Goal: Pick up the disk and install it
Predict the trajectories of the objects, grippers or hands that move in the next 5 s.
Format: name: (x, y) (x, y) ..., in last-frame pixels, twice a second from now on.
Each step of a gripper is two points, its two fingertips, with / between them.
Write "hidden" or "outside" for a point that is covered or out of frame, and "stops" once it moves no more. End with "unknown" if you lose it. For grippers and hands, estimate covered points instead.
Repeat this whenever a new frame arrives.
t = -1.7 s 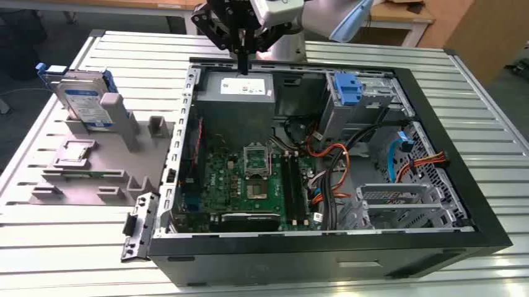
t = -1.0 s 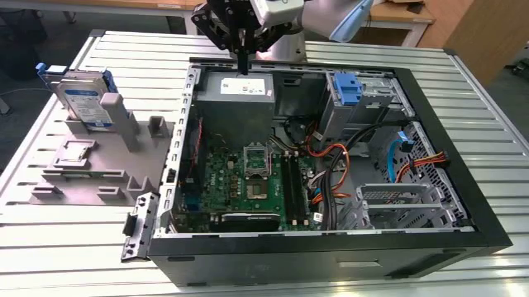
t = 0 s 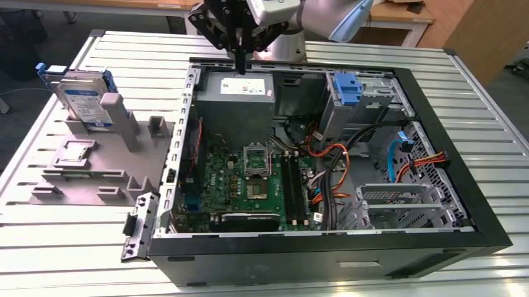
gripper: (243, 71)/(243, 71) (238, 70)/(238, 70) (231, 70)/(231, 70) (231, 70)/(231, 70) (230, 70)/(230, 70) (230, 70)/(229, 70) (229, 70)/(229, 70) (228, 70)/(228, 70) (227, 70)/(227, 70) (226, 70)/(226, 70) (223, 70)/(222, 70)

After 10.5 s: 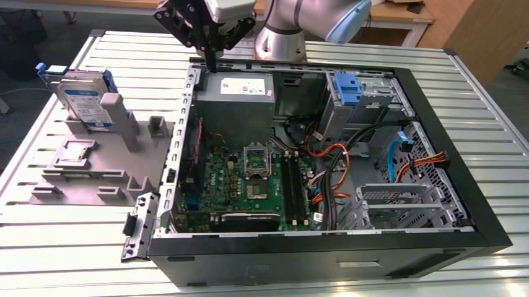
gripper: (215, 70)/(215, 70) (214, 69)/(214, 69) (213, 70)/(213, 70) (209, 70)/(209, 70) (208, 70)/(208, 70) (207, 70)/(206, 70) (205, 70)/(205, 70) (205, 70)/(205, 70) (203, 70)/(202, 70) (189, 69)/(189, 69) (184, 65)/(184, 65)

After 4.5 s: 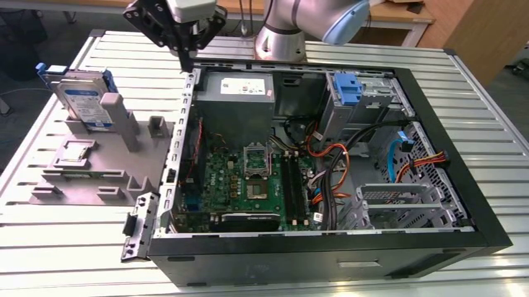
gripper: (189, 69)/(189, 69) (184, 65)/(184, 65) (170, 65)/(170, 65) (160, 65)/(160, 65) (160, 65)/(160, 65) (158, 65)/(158, 65) (150, 64)/(150, 64) (145, 63)/(145, 63) (139, 62)/(139, 62) (129, 60)/(128, 60) (112, 57)/(112, 57)

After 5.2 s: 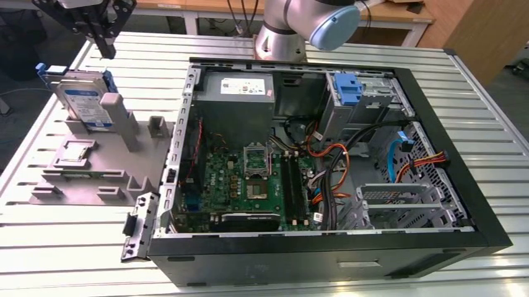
gripper: (112, 57)/(112, 57) (111, 57)/(111, 57) (111, 56)/(111, 56) (107, 56)/(107, 56) (99, 54)/(99, 54) (94, 53)/(94, 53) (94, 53)/(94, 53) (87, 53)/(87, 53) (76, 54)/(76, 54) (63, 55)/(62, 54) (52, 55)/(52, 55)

